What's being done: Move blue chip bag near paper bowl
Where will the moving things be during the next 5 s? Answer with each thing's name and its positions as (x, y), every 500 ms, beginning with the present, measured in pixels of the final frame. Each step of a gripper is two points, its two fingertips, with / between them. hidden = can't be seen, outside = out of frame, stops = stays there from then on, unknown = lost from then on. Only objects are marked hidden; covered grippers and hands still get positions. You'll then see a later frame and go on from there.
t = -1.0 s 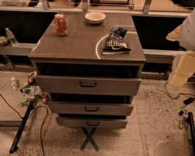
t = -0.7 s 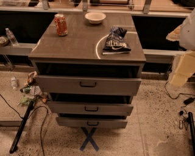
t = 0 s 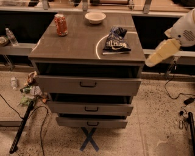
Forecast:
blue chip bag: (117, 41) (117, 41) (117, 41) (117, 41) (117, 41) (117, 41) (114, 38) (110, 33) (104, 26) (101, 23) (99, 22)
robot gripper with yellow fingers: (147, 64)/(165, 33) (132, 45)/(157, 27) (128, 38)/(155, 24) (121, 37)/(147, 25) (108, 39)/(131, 27) (103, 42)/(123, 31) (102, 41)/(114, 33) (101, 35)/(106, 31) (98, 26)/(102, 23) (96, 23)/(100, 21) (94, 22)/(98, 20)

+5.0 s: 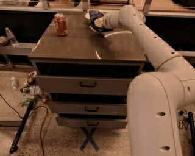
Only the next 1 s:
blue chip bag: (99, 22) (99, 28) (99, 28)
robot gripper with yellow fingers: (94, 22)/(98, 20) (91, 23)/(106, 15) (96, 21)/(115, 13)

